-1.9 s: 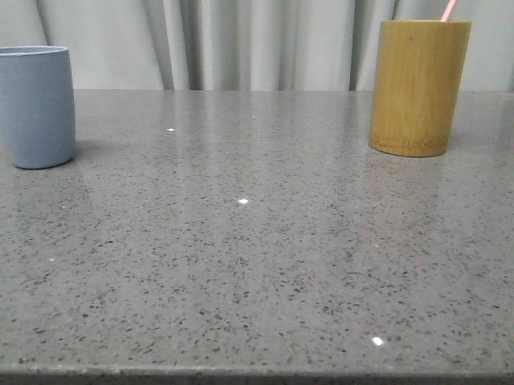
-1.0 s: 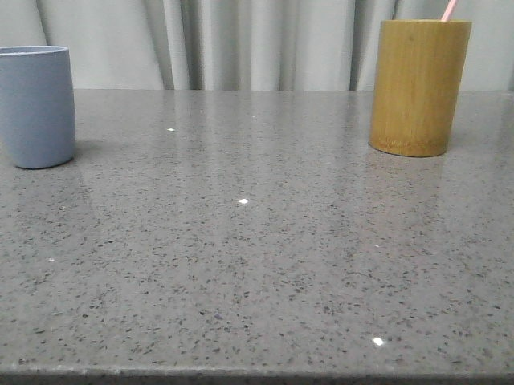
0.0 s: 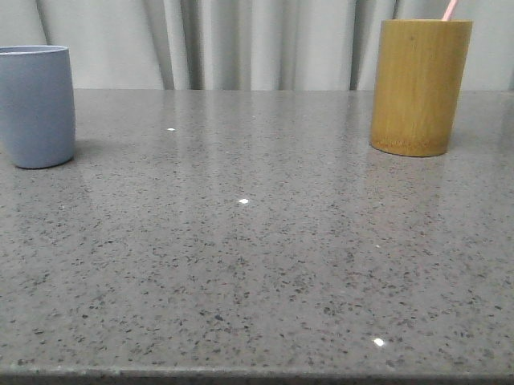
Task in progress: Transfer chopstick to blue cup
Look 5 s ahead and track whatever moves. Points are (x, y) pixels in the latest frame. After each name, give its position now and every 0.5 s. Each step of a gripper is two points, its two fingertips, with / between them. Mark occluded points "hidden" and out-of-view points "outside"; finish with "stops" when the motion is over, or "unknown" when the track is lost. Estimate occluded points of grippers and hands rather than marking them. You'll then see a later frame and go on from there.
blue cup: (35, 107) (35, 107) (35, 107) (35, 107) (35, 107) (35, 107) (38, 94) (119, 50) (203, 69) (224, 98) (224, 100)
black gripper: outside outside outside outside outside outside (0, 51)/(13, 47) outside (185, 58)/(210, 55) outside outside

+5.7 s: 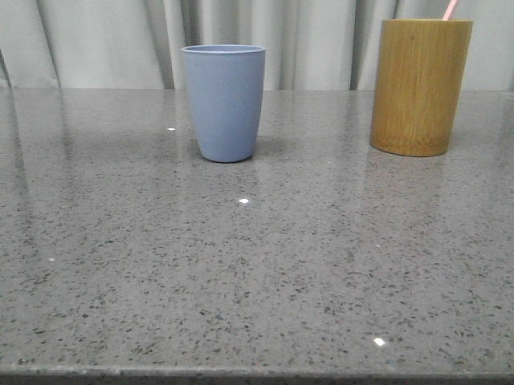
pink chopstick: (436, 42) (436, 42) (436, 42) (436, 42) (436, 42) (436, 42) (436, 42) (436, 42) (434, 29) (433, 17) (431, 5)

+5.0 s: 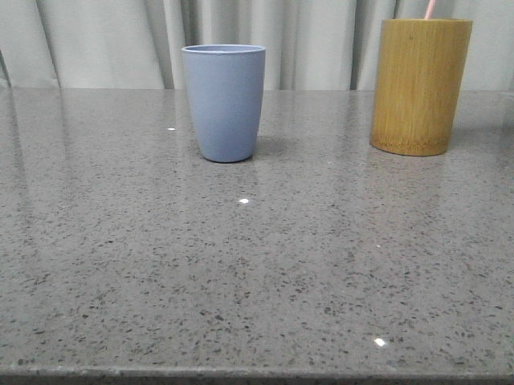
pink chopstick: (431, 5) hidden hidden (230, 21) (221, 33) (213, 45) stops

